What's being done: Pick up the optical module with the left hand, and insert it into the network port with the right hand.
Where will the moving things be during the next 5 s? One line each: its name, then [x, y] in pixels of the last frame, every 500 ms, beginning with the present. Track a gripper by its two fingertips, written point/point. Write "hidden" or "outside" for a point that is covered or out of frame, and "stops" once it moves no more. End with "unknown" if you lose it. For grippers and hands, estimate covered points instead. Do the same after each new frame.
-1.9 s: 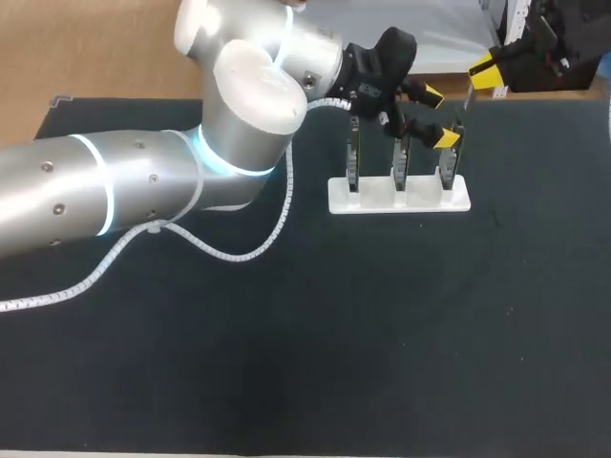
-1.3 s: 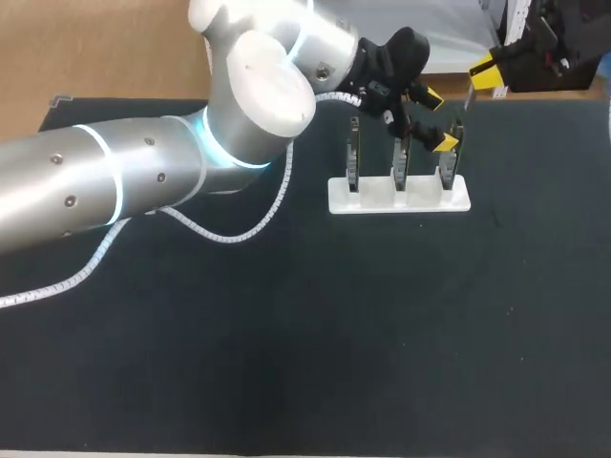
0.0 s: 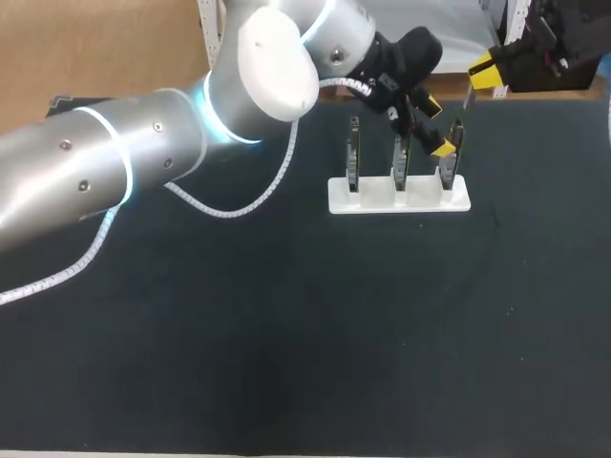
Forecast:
small metal optical module: [470, 94] [468, 99] [466, 102] [464, 106] [462, 110] stops
robot's right gripper: [471, 83]/[469, 77] [470, 87]/[468, 82] [468, 90]/[466, 84] [464, 94]/[462, 89] [464, 98]/[462, 93] [465, 100]/[462, 95] [464, 94]/[462, 89] [464, 97]/[461, 92] stops

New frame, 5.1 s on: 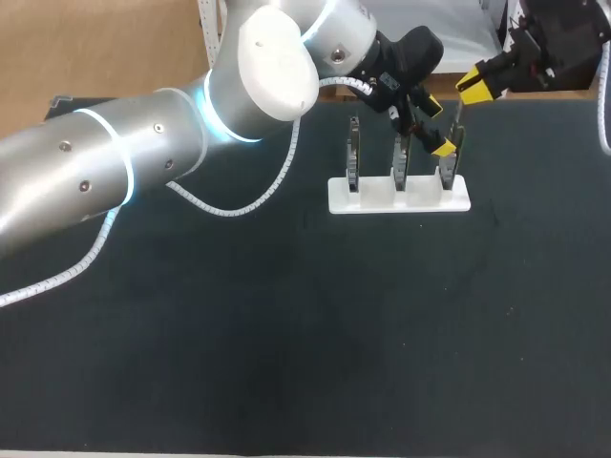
small metal optical module: [459, 111] [459, 113] [458, 114] [458, 114] [458, 114] [458, 114] [458, 114] [458, 116] [456, 124] [455, 131] [454, 136]
robot's right gripper: [461, 98]/[459, 93] [461, 102]/[459, 97] [461, 105]/[458, 98] [469, 101]/[456, 70] [474, 84]/[461, 56] [464, 76]/[463, 73] [462, 85]/[462, 85] [462, 94]/[462, 93] [460, 104]/[460, 104] [459, 110]/[459, 110] [458, 116]/[458, 116]

